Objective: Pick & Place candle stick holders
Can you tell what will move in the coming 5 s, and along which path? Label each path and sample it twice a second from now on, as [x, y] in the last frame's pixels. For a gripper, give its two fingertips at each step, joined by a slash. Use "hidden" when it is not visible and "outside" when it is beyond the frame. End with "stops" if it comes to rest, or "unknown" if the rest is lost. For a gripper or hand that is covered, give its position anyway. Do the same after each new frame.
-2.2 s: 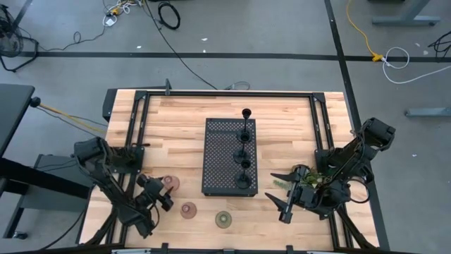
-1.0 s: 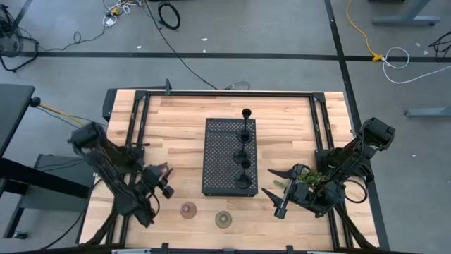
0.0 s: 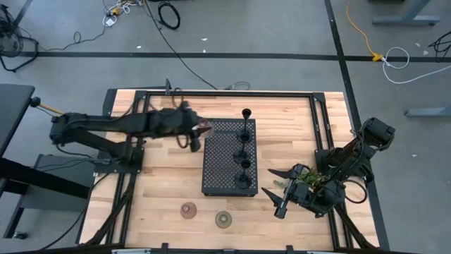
pink glass candle holder: [204, 128] [216, 128] [218, 127] stops
robot's left gripper: [210, 121]/[212, 127] [225, 124]/[227, 129] [225, 123]/[227, 129] [224, 118]/[226, 125] [224, 117]/[226, 125] [223, 118]/[225, 126] [222, 116]/[225, 127] [200, 139]/[202, 150] [182, 182]/[184, 194] [174, 208]/[176, 221] [179, 204]/[183, 217]

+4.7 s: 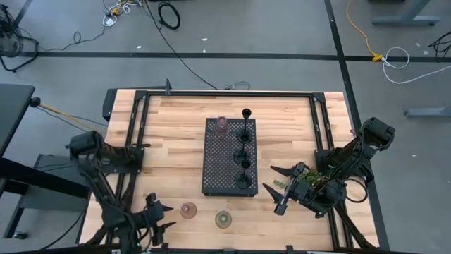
pink glass candle holder: [188, 210] [188, 210] [190, 207] [188, 210] [185, 191] [203, 156] [217, 152] stops
robot's left gripper: [173, 210]/[176, 222] [183, 201]/[188, 213] [188, 202]/[191, 208] [188, 204]/[190, 210] [185, 185]/[186, 192] [204, 149]/[205, 156] [221, 145]/[221, 151] [223, 146]/[224, 152] [223, 142]/[224, 153] [212, 139]/[212, 151] [191, 189]/[189, 201]
robot's right gripper: [263, 183]/[271, 167] [262, 182]/[270, 166] [261, 183]/[270, 167] [261, 183]/[269, 167] [261, 182]/[269, 166] [260, 182]/[269, 166] [261, 180]/[270, 165] [261, 179]/[270, 164] [261, 179]/[270, 164] [261, 179]/[270, 164] [264, 173]/[275, 160]

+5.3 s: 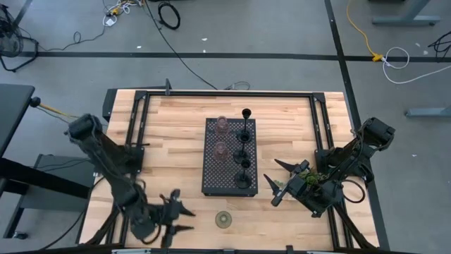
green glass candle holder: [223, 219] [223, 219] [223, 219] [224, 219] [224, 219] [224, 219] [224, 220] [226, 222] [231, 226] stops
robot's left gripper: [195, 217]/[193, 229] [204, 223]/[204, 233] [210, 215]/[211, 225] [218, 209]/[219, 219] [219, 212]/[219, 222] [221, 214]/[221, 224] [221, 214]/[222, 224] [223, 216]/[223, 227] [229, 221]/[229, 231] [232, 221]/[231, 231] [236, 220]/[235, 230]
robot's right gripper: [264, 173]/[275, 160] [263, 175]/[273, 161] [265, 180]/[274, 166] stops

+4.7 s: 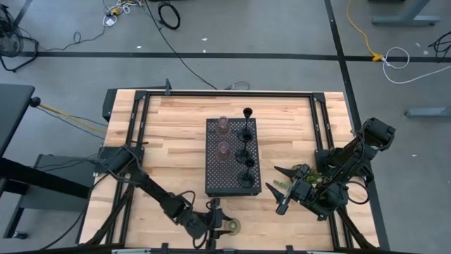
green glass candle holder: [233, 226] [234, 224] [232, 232] [229, 226] [220, 203] [223, 191] [226, 179] [222, 174] [199, 168] [184, 155] [174, 137]
robot's left gripper: [233, 221]/[232, 232] [236, 221]/[235, 228] [235, 226]/[234, 231] [233, 234]/[232, 239] [223, 196]/[223, 201] [229, 172]/[229, 177] [228, 168]/[230, 176] [228, 168]/[229, 176] [206, 165]/[208, 173] [179, 154]/[180, 162] [170, 122]/[173, 130]
robot's right gripper: [266, 182]/[275, 167] [266, 182]/[275, 167] [266, 182]/[275, 167] [266, 182]/[275, 167] [266, 183]/[274, 168] [266, 183]/[274, 168] [266, 183]/[274, 168] [266, 183]/[274, 168] [266, 183]/[275, 168] [275, 174]/[285, 159] [301, 110]/[312, 99]

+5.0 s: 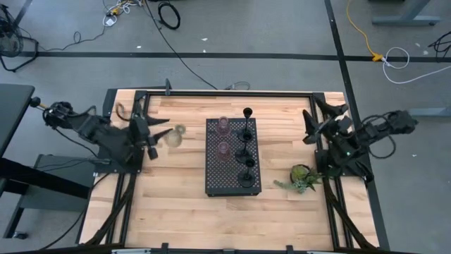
robot's left gripper: [170, 122]/[173, 130] [170, 128]/[171, 136] [175, 137]/[176, 144] [181, 140]/[182, 147] [184, 143]/[185, 148] [189, 142]/[191, 148] [196, 143]/[198, 148] [204, 144]/[206, 149] [208, 141]/[210, 145] [209, 147]/[209, 147] [202, 159]/[202, 159]
robot's right gripper: [301, 110]/[312, 99] [298, 117]/[307, 105] [291, 121]/[300, 109] [291, 123]/[299, 110] [291, 123]/[298, 110] [289, 128]/[295, 114] stops

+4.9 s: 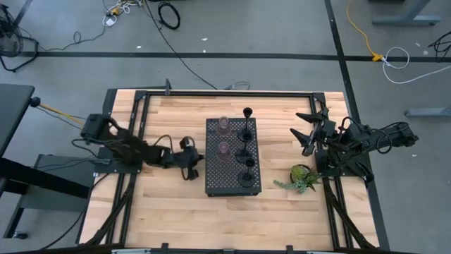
green glass candle holder: hidden [199, 162] [194, 168] [202, 172] [215, 175] [220, 173] [222, 172] [222, 174] stops
robot's left gripper: [205, 157]/[205, 157] [188, 171]/[188, 171] [180, 174]/[180, 174] [185, 177]/[185, 177] [200, 179]/[200, 179] [210, 174]/[210, 174] [213, 169]/[213, 169] [216, 173]/[216, 173] [215, 173]/[217, 174] [207, 164]/[207, 165] [169, 131]/[169, 132]

